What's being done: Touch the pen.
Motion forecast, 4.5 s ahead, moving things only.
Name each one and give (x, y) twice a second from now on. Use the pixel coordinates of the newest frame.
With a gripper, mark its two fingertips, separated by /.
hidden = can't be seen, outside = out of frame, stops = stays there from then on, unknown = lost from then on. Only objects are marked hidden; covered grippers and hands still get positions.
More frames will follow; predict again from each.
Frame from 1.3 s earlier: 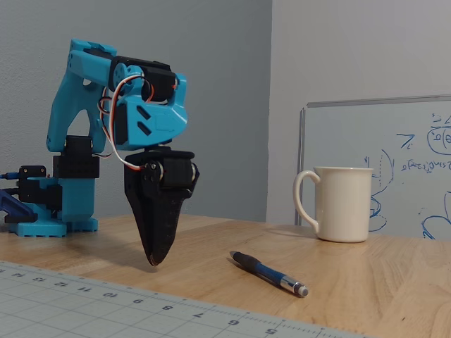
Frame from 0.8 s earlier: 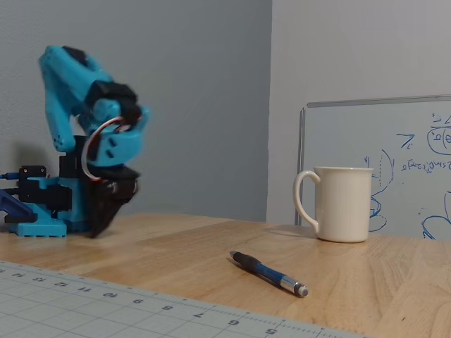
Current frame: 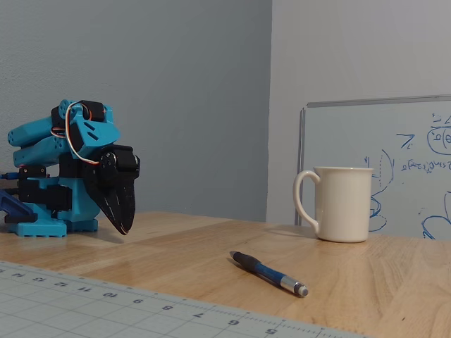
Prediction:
gripper: (128, 233)/(128, 233) (128, 233)/(128, 233) (137, 206)/(137, 206) (172, 167)/(173, 167) (237, 188)/(237, 187) (261, 225)/(261, 225) (252, 257)/(252, 257) (257, 255)/(257, 255) stops

